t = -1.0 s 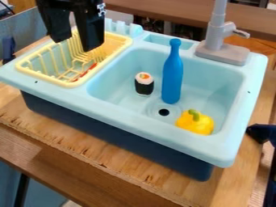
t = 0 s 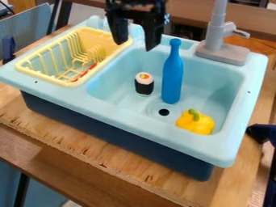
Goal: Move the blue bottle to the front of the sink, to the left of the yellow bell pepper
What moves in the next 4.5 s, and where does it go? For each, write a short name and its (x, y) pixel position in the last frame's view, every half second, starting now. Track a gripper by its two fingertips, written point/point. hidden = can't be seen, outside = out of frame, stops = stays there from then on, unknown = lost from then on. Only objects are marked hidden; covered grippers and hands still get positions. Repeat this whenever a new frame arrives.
blue bottle: (172, 76) (172, 76) (172, 76) (172, 76) (174, 78) (173, 85) (170, 93) (167, 100) (161, 102) (161, 108)
black robot gripper: (122, 42)/(151, 49) (140, 51)/(169, 57) (152, 53)/(182, 58) (159, 53)/(184, 58) (166, 56)/(182, 59) (167, 63)/(180, 66) (165, 70)/(179, 75) (163, 77)/(176, 83) (154, 80)/(168, 86) (151, 88)/(168, 94)

